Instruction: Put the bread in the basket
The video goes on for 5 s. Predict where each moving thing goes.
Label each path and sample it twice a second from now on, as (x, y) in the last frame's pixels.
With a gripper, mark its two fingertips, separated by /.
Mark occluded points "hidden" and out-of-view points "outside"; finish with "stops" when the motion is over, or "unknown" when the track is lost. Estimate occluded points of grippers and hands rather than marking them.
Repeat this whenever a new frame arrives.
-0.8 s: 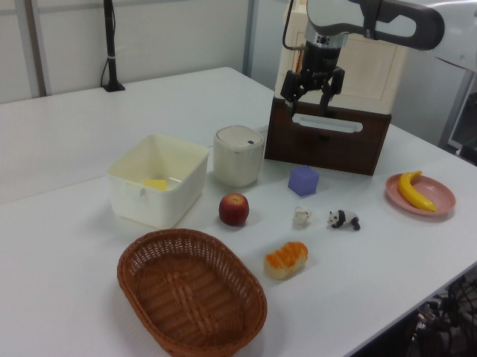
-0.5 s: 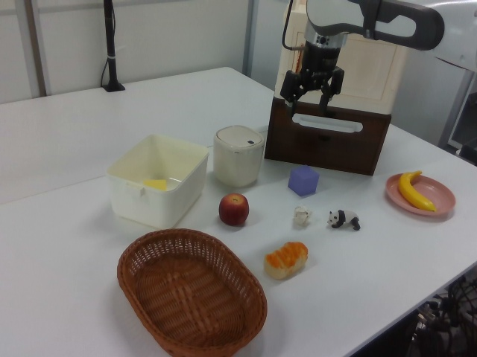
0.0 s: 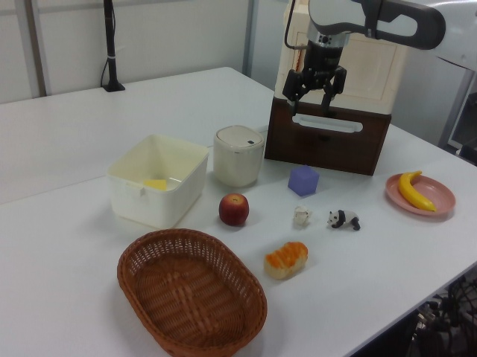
bread loaf: (286, 260) (286, 260) (286, 260) (286, 260) (286, 260) (286, 260) (285, 257) (272, 229) (250, 198) (222, 212) (210, 234)
gripper: (323, 111)/(294, 115) (315, 125)/(288, 132) (298, 145)/(301, 160) (282, 213)/(299, 234) (285, 232)/(304, 252) (277, 241)/(296, 260) (281, 253)/(292, 264) (276, 234)/(279, 239) (250, 195)/(250, 200) (222, 212)/(223, 217) (211, 226)/(213, 239)

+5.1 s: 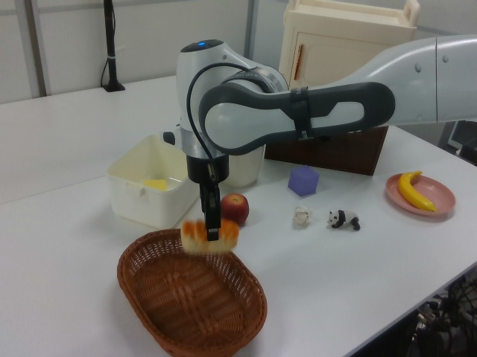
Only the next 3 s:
bread loaf: (209, 237) (218, 304) (223, 315) stops
gripper: (211, 224)/(213, 239) (210, 215)/(213, 240) (210, 211)/(213, 236) (233, 149)/(229, 170) (288, 112)/(277, 129) (320, 112)/(293, 121) (335, 109)/(303, 113)

